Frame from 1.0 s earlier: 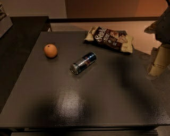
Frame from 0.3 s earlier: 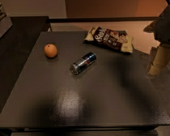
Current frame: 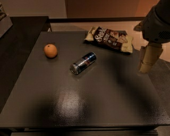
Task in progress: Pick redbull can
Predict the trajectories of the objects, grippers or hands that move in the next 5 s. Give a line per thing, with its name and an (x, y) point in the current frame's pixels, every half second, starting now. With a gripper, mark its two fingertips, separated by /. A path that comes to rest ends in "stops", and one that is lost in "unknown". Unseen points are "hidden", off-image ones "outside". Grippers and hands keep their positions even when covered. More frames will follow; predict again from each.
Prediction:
blue and silver Red Bull can: (83, 63) (83, 63) (83, 63) (83, 63) (83, 63) (83, 63) (83, 63) (83, 63) (85, 64) (86, 59) (87, 49)
robot gripper: (141, 75)/(134, 29) (126, 71)/(116, 29) (114, 70)/(101, 30) (109, 70)/(91, 34) (105, 70)/(81, 38) (103, 72)/(76, 44) (101, 74)/(73, 49) (94, 72)/(76, 57) (90, 69)/(80, 61) (91, 64)/(81, 55) (92, 55)/(83, 46)

